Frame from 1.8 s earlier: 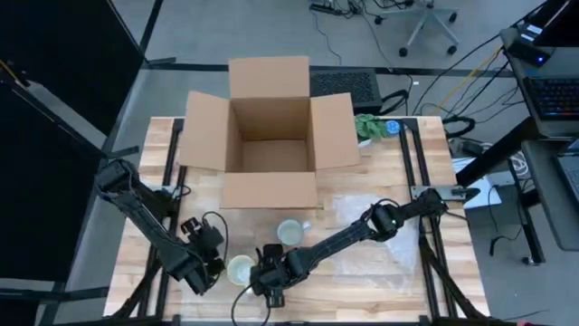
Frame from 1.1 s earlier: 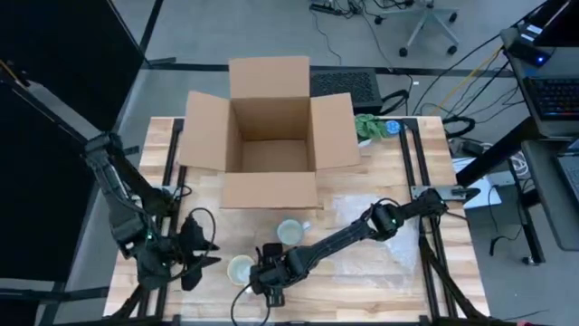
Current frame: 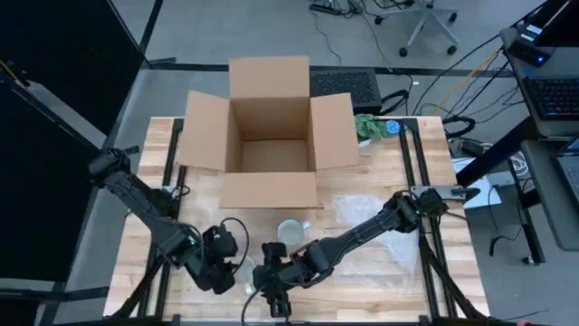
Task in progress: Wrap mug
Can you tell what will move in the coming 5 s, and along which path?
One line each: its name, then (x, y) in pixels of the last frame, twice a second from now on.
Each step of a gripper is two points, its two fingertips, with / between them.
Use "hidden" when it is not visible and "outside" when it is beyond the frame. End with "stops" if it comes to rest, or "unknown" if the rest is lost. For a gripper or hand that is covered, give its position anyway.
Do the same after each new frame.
yellow mug: (242, 271) (238, 271) (232, 271) (224, 271) stops
left gripper: (238, 266)/(233, 257) (233, 264)/(230, 258) (227, 263)/(225, 258) (219, 264)/(216, 259) (217, 265)/(214, 260) (218, 265)/(215, 259) (219, 266)/(215, 258) (219, 266)/(213, 256) (216, 259)/(210, 248) (215, 254)/(215, 243) (215, 254)/(216, 242)
right gripper: (254, 274)/(256, 289) (255, 280)/(257, 293) (255, 282)/(256, 294) (250, 271)/(250, 283) (246, 260)/(245, 271) (245, 258)/(244, 269) (245, 258)/(244, 269) (245, 259)/(244, 270) (244, 262)/(245, 274) (260, 311)/(262, 324) (253, 314)/(256, 324)

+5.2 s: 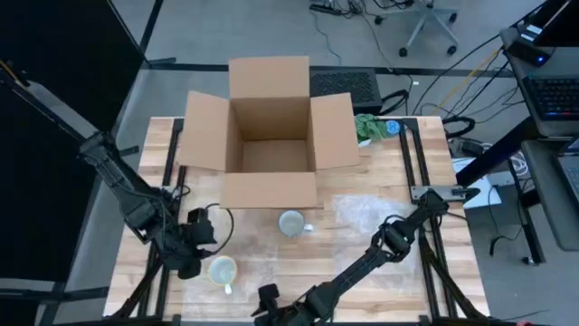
left gripper: (215, 254)/(216, 242) (216, 253)/(217, 241) (217, 252)/(218, 240) (217, 251)/(219, 240) (214, 263)/(216, 251) (193, 320)/(194, 307) (194, 317)/(194, 307) stops
right gripper: (251, 315)/(254, 324) (251, 311)/(256, 324) (251, 310)/(257, 324) (249, 306)/(256, 320) (262, 305)/(267, 319) (273, 310)/(276, 324) (272, 309)/(274, 323) (270, 307)/(272, 322) (269, 306)/(271, 320) (267, 307)/(270, 321) (263, 314)/(267, 324)

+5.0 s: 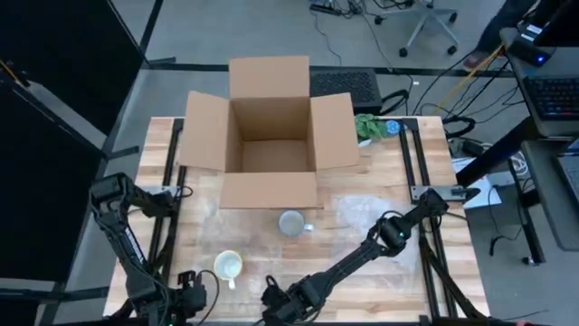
left gripper: (195, 315)/(195, 308) (195, 315)/(195, 308) (203, 319)/(203, 314) (203, 322)/(202, 317) (209, 324)/(209, 321) (217, 324)/(217, 324) (221, 324)/(220, 323) (220, 324)/(218, 318) (223, 322)/(224, 308) (217, 324)/(219, 312) (217, 324)/(218, 321)
right gripper: (262, 314)/(267, 324) (248, 319)/(256, 324) (232, 320)/(241, 324) (228, 320)/(236, 324) (226, 319)/(233, 324) (223, 318)/(231, 324) (220, 319)/(226, 324) stops

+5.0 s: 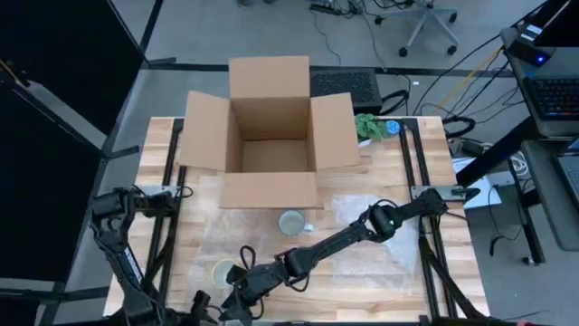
yellow mug: (226, 275) (226, 275) (226, 276) (225, 280) (226, 281) (226, 283) (226, 283) (227, 285) stops
left gripper: (217, 324)/(218, 321) (222, 324)/(222, 319) (225, 324)/(225, 318) (223, 324)/(222, 321) (223, 324)/(222, 321) (223, 324)/(222, 321) (223, 324)/(222, 321) (223, 324)/(222, 320) (223, 324)/(222, 318) (219, 318)/(224, 304) (211, 304)/(215, 288)
right gripper: (218, 318)/(223, 321) (221, 322)/(226, 324) (224, 324)/(229, 324) (222, 316)/(227, 321) (220, 290)/(223, 305) (253, 299)/(254, 312) (272, 316)/(273, 324) (261, 312)/(262, 324) (250, 307)/(251, 323) (243, 303)/(243, 320) (233, 288)/(235, 292)

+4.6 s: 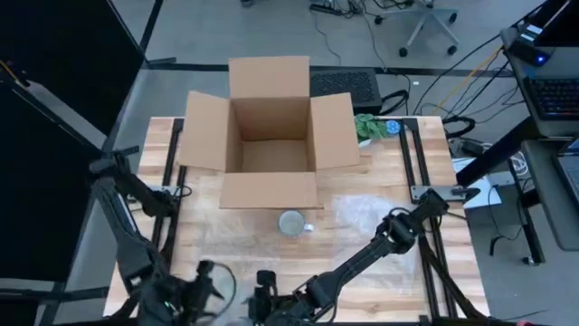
left gripper: (218, 316)/(224, 299) (208, 299)/(212, 283) (199, 295)/(200, 280) (194, 317)/(195, 304) (193, 324)/(196, 311) (192, 324)/(194, 312) (193, 323)/(196, 310) (195, 321)/(198, 308) (193, 321)/(194, 313) (196, 315)/(195, 309) (196, 309)/(195, 304)
right gripper: (242, 302)/(241, 319) (230, 282)/(232, 281) (230, 264)/(234, 260) (255, 272)/(258, 287) (287, 312)/(291, 323) (330, 324)/(335, 324) outside outside (307, 324)/(306, 324) (294, 303)/(289, 323) (265, 290)/(265, 305)

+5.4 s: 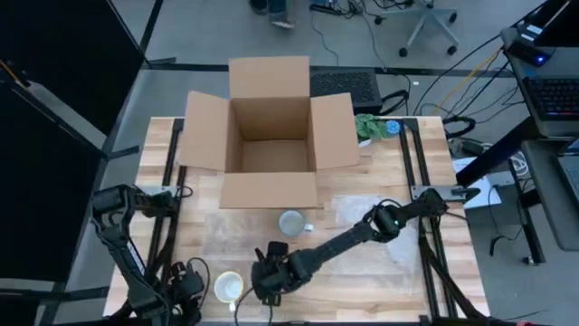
white mug: (293, 224) (293, 224) (293, 224) (293, 224) (293, 224) (293, 224) (295, 224) hidden hidden hidden (384, 170)
bubble wrap sheet: (238, 267) (245, 266) (246, 266) (247, 266) (247, 266) stops
left gripper: (196, 305)/(194, 300) (204, 300)/(201, 295) (204, 299)/(201, 294) (206, 299)/(203, 294) (206, 299)/(204, 293) (207, 298)/(204, 292) (207, 298)/(204, 292) (207, 298)/(204, 292) (209, 297)/(207, 290) (211, 295)/(209, 287) (213, 294)/(211, 284)
right gripper: (254, 278)/(255, 292) (260, 283)/(261, 295) (266, 271)/(268, 287) (286, 256)/(287, 274) (309, 243)/(309, 261) (296, 221)/(297, 235) (299, 225)/(299, 230) (311, 229)/(312, 235) (335, 205)/(337, 210) (358, 181)/(362, 185) (377, 162)/(382, 166)

